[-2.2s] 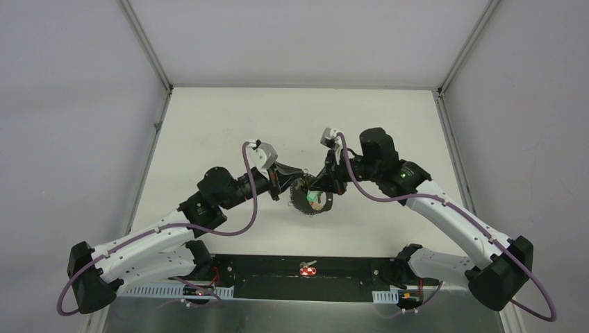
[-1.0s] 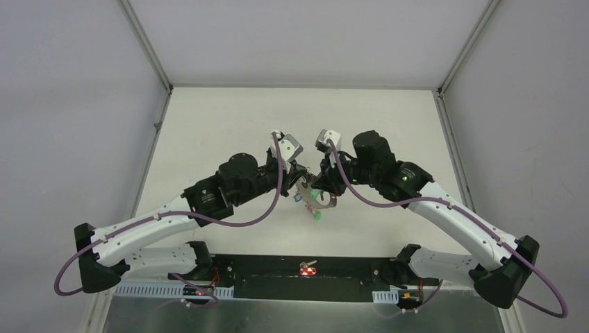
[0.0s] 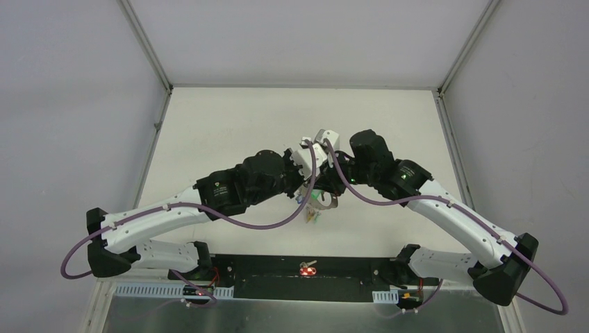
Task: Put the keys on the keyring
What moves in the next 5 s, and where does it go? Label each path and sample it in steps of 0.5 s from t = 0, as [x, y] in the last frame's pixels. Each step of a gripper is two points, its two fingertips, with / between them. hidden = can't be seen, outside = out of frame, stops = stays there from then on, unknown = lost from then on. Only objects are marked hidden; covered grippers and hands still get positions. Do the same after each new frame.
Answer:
metal keyring plate with tagged keys: [318, 195] [318, 195] [318, 195] [317, 196] [315, 196] [309, 197] [301, 197] [300, 196] [305, 193] stops
robot's left gripper: [312, 169]/[312, 169] [309, 168]/[309, 168] [312, 169]/[312, 169] [310, 168]/[310, 168] [308, 165]/[308, 165] [307, 163]/[307, 163] [296, 163]/[296, 163] [295, 164]/[295, 164] [297, 159]/[297, 159] [300, 159]/[300, 159] [287, 163]/[299, 170]
robot's right gripper: [312, 184]/[313, 184] [312, 184]/[312, 184] [312, 184]/[312, 184] [312, 185]/[312, 184] [309, 184]/[309, 183] [304, 182]/[304, 181] [300, 181]/[300, 181] [298, 182]/[298, 182] [302, 180]/[302, 180] [305, 180]/[306, 180] [306, 182]/[306, 181]

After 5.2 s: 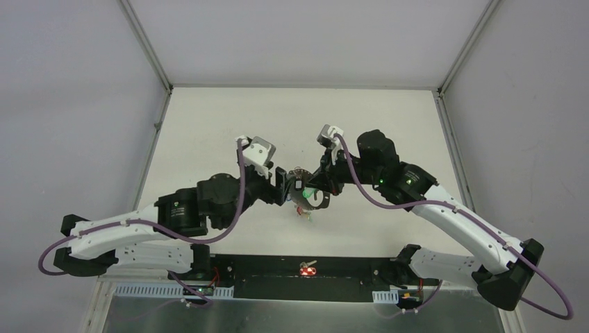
metal keyring plate with tagged keys: [308, 190] [312, 189] [316, 188] [316, 188] [315, 190] [315, 191] [314, 191] [313, 192] [311, 190] [307, 191] [305, 202]
robot's left gripper: [275, 160]/[295, 173] [275, 164]/[298, 177] [286, 173]/[303, 173] [301, 170]/[308, 167] [306, 165]/[312, 163] [313, 161]/[317, 159] [317, 157]/[319, 156] [316, 158]/[316, 158] [314, 160]/[314, 160] [311, 163]/[311, 163] [311, 171]/[311, 171]
robot's right gripper: [306, 182]/[306, 182] [310, 179]/[311, 178] [319, 175]/[319, 175] [318, 176]/[318, 176] [318, 178]/[318, 177] [318, 177]/[319, 177] [318, 179]/[318, 178] [318, 178]/[318, 178] [314, 184]/[314, 184] [316, 191]/[322, 174] [316, 180]/[315, 174]

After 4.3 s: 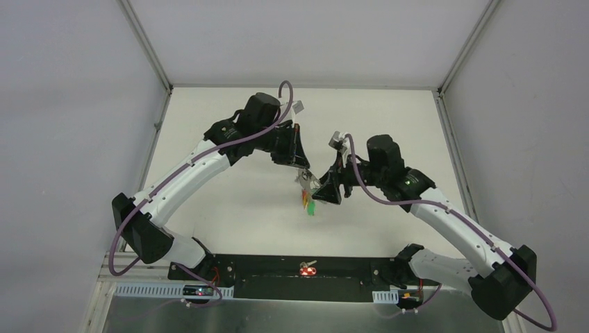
metal keyring plate with tagged keys: [308, 187] [305, 199] [308, 197] [306, 208] [306, 198] [308, 197] [306, 202] [304, 204] [298, 204] [293, 204] [288, 207]
robot's left gripper: [312, 164]/[312, 164] [310, 165]/[310, 165] [313, 177]/[313, 177] [313, 179]/[313, 179] [296, 164]/[303, 174] [294, 175]/[301, 191] [308, 177]/[310, 182] [308, 179]/[308, 179] [309, 177]/[309, 177] [301, 181]/[301, 181] [298, 182]/[298, 182]
robot's right gripper: [312, 195]/[318, 182] [318, 181]/[318, 173] [313, 181]/[312, 176] [308, 182]/[308, 182] [306, 179]/[306, 179] [309, 179]/[309, 179] [309, 179]/[309, 178] [309, 181]/[309, 178] [310, 184]/[309, 172] [300, 184]/[299, 177] [299, 188]/[298, 177]

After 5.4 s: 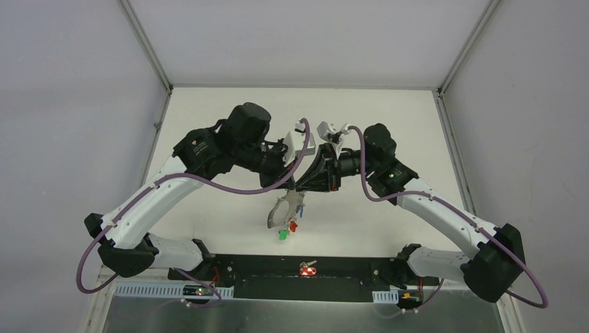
metal keyring plate with tagged keys: [286, 211] [284, 208] [292, 205] [299, 201] [307, 197] [311, 199] [307, 201] [310, 200] [312, 197] [307, 195] [299, 198]
robot's left gripper: [299, 184]/[299, 184] [294, 176]/[297, 187] [285, 164]/[293, 179] [287, 164]/[293, 179] [289, 171]/[292, 188] [302, 175]/[303, 189] [311, 180]/[312, 186] [310, 180]/[311, 180] [309, 175]/[310, 180] [308, 176]/[308, 176] [300, 174]/[300, 174]
robot's right gripper: [295, 188]/[295, 186] [293, 189]/[293, 189] [295, 189]/[295, 189] [306, 176]/[306, 176] [311, 177]/[311, 177] [311, 178]/[311, 178] [311, 178]/[311, 178] [312, 177]/[312, 177] [312, 177]/[311, 177] [312, 180]/[310, 170] [310, 183]/[307, 166]

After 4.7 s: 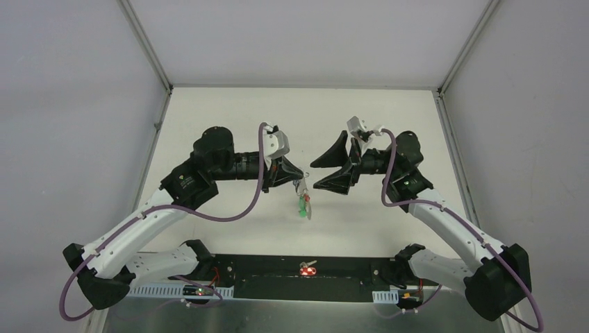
metal keyring plate with tagged keys: [304, 195] [296, 200] [295, 201] [295, 208] [297, 202] [305, 203] stops
robot's left gripper: [305, 174]/[305, 174] [296, 176]/[296, 176] [296, 181]/[296, 181] [294, 182]/[294, 182] [291, 162]/[302, 179] [293, 166]/[298, 180] [296, 175]/[296, 190] [308, 180]/[308, 189] [306, 185]/[306, 185] [307, 188]/[307, 188] [294, 177]/[296, 196]
robot's right gripper: [313, 183]/[310, 165] [302, 184]/[300, 171] [293, 182]/[292, 178] [292, 183]/[292, 182] [298, 183]/[298, 183] [310, 179]/[310, 179] stops

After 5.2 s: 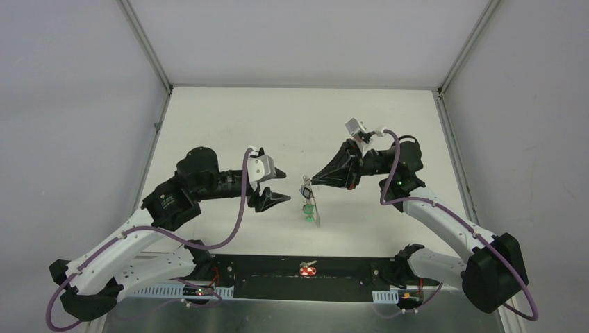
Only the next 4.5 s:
metal keyring plate with tagged keys: [310, 200] [314, 185] [316, 177] [316, 179] [319, 190] [323, 201] [326, 209] [321, 210] stops
robot's left gripper: [288, 175]/[292, 195] [283, 192]/[294, 204] [283, 198]/[296, 205] [283, 198]/[296, 205] [286, 180]/[297, 194] [292, 182]/[294, 205] [308, 184]/[307, 200] [317, 189]/[317, 201] [320, 181]/[321, 188] [321, 183]/[321, 183]
robot's right gripper: [311, 179]/[311, 179] [314, 165]/[314, 165] [322, 157]/[322, 157] [323, 161]/[323, 161] [319, 171]/[319, 171] [324, 188]/[324, 188] [327, 195]/[326, 195] [324, 190]/[324, 190] [320, 185]/[320, 185] [320, 184]/[320, 180]

